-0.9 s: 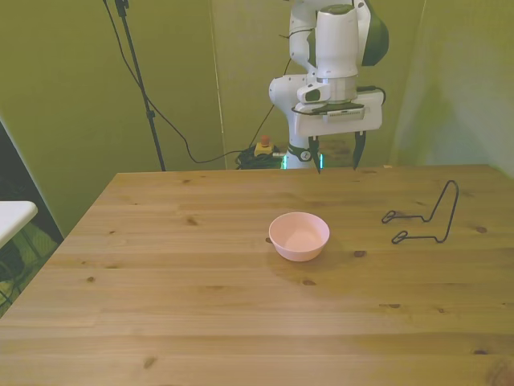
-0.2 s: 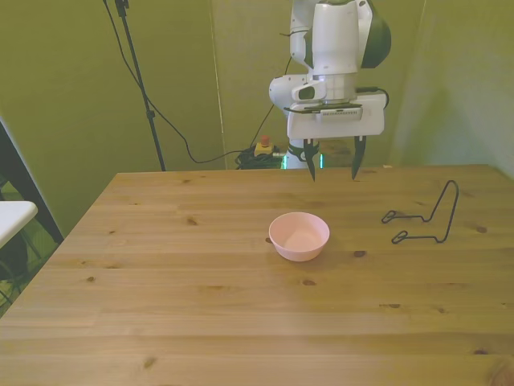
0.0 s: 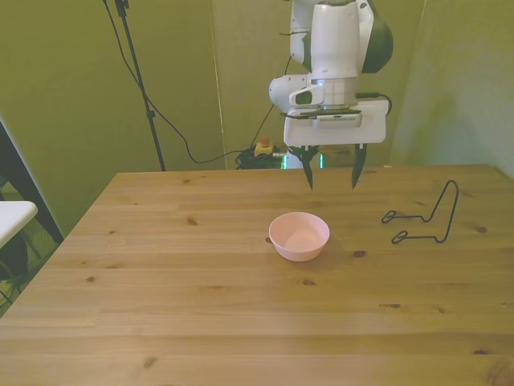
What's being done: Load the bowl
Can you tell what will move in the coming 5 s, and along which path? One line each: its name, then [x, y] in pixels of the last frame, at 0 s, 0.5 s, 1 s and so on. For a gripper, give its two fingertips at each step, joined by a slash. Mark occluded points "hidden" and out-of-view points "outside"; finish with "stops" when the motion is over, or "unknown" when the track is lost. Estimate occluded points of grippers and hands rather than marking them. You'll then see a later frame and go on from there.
pink bowl: [299, 236] [299, 236] [299, 236] [299, 236] [299, 236] [295, 236] [323, 215] [360, 189] [392, 186] [413, 189] [422, 195]
gripper: [313, 185]/[351, 184] [306, 221]/[345, 224] [308, 239]/[345, 243] [309, 241]/[341, 244] [316, 243]/[330, 244] [318, 243]/[320, 243] [336, 220]/[336, 220] [380, 180]/[380, 180] [413, 170]/[413, 170] [433, 166]/[433, 166] [441, 174]/[441, 174]

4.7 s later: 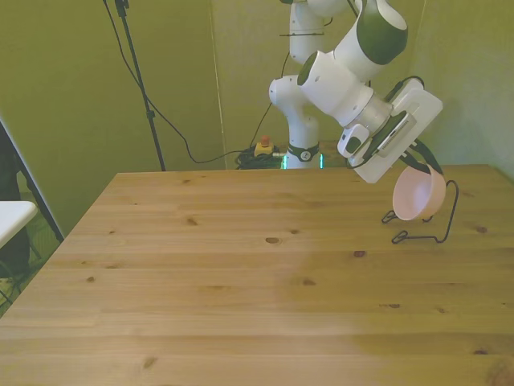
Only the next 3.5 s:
pink bowl: [419, 192] [425, 196] [430, 200] [431, 203] [428, 206] [426, 207] stops
gripper: [436, 172]/[436, 172] [444, 173]/[444, 173] [447, 176]/[447, 176] [446, 181]/[446, 181] [442, 184]/[442, 184] [440, 186]/[440, 186] [439, 187]/[440, 185] [409, 183]/[424, 165]

